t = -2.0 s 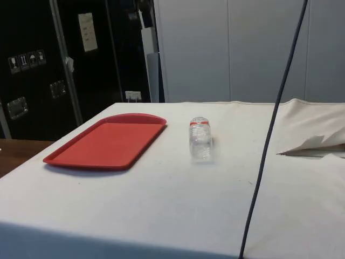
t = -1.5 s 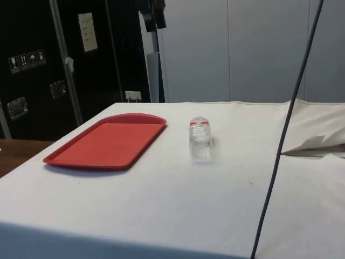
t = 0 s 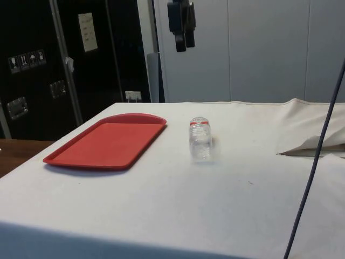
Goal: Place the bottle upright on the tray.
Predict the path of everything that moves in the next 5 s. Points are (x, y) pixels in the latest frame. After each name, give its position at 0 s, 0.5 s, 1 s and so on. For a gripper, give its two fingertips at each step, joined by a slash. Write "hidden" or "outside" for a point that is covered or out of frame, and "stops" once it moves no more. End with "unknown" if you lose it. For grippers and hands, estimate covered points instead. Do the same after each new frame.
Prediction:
black two-finger gripper: (181, 51)/(190, 46) (183, 61)/(193, 55) (184, 66)/(195, 60) (184, 74)/(197, 67) (184, 81)/(200, 74) (184, 86)/(203, 78) (182, 84)/(203, 76) (179, 81)/(202, 73) (177, 80)/(203, 72) stops

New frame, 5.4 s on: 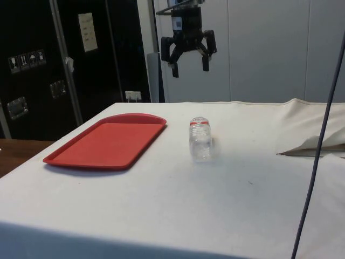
black two-finger gripper: (176, 77)/(206, 71) (176, 76)/(207, 70) (176, 75)/(208, 69) (176, 73)/(209, 69) (176, 73)/(210, 69) (176, 72)/(209, 69) (176, 74)/(209, 71) (178, 78)/(211, 75) (179, 82)/(212, 80) (180, 87)/(213, 84) (180, 92)/(213, 89)

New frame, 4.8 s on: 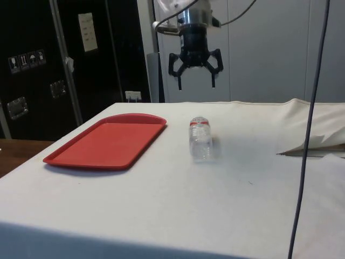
black two-finger gripper: (180, 90)/(213, 87) (179, 95)/(213, 92) (179, 100)/(212, 97) (178, 106)/(211, 104) (177, 112)/(210, 111) (178, 117)/(211, 115) (180, 121)/(212, 120) (181, 125)/(213, 124) (182, 129)/(214, 128) (182, 131)/(215, 130) (183, 133)/(216, 131)

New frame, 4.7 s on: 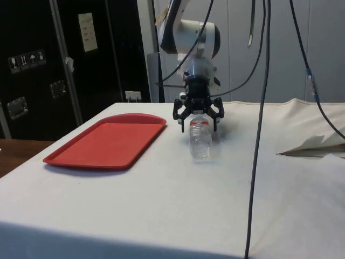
clear plastic bottle with red label: (201, 138) (201, 138) (201, 138) (201, 136) (202, 133) (200, 125) (198, 115) (195, 104) (193, 94) (190, 82) (187, 69)
black two-finger gripper: (183, 132)/(215, 131) (184, 133)/(216, 132) (185, 134)/(217, 133) (189, 134)/(213, 133) (193, 133)/(209, 133) (192, 125)/(207, 124) (189, 114)/(205, 113) (187, 104)/(203, 103) (184, 93)/(200, 92) (181, 81)/(198, 80) (178, 67)/(195, 65)

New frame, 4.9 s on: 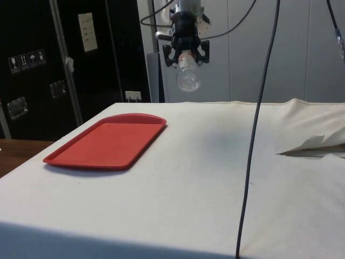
clear plastic bottle with red label: (188, 72) (184, 55) (179, 42) (175, 41) (174, 42) (171, 45) (168, 49) (164, 52) (157, 54) (148, 58) (141, 60)
black two-finger gripper: (178, 70)/(196, 69) (175, 54)/(192, 52) (170, 40)/(188, 38) (166, 38)/(183, 36) (164, 38)/(181, 36) (161, 40)/(178, 37) (157, 42)/(175, 39) (154, 44)/(172, 41) (147, 45)/(165, 43) (137, 48)/(155, 46) (130, 49)/(147, 48)

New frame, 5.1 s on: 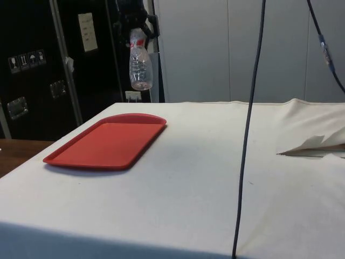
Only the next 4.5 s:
clear plastic bottle with red label: (140, 60) (135, 63) (132, 64) (129, 66) (126, 69) (123, 71) (122, 76) (121, 81) (119, 90) (117, 98)
black two-finger gripper: (129, 50)/(146, 49) (124, 51)/(141, 51) (120, 52)/(138, 53) (118, 54)/(134, 55) (115, 56)/(131, 57) (113, 58)/(128, 59) (111, 63)/(126, 64) (111, 68)/(125, 70) (110, 78)/(123, 79) (108, 86)/(120, 88)

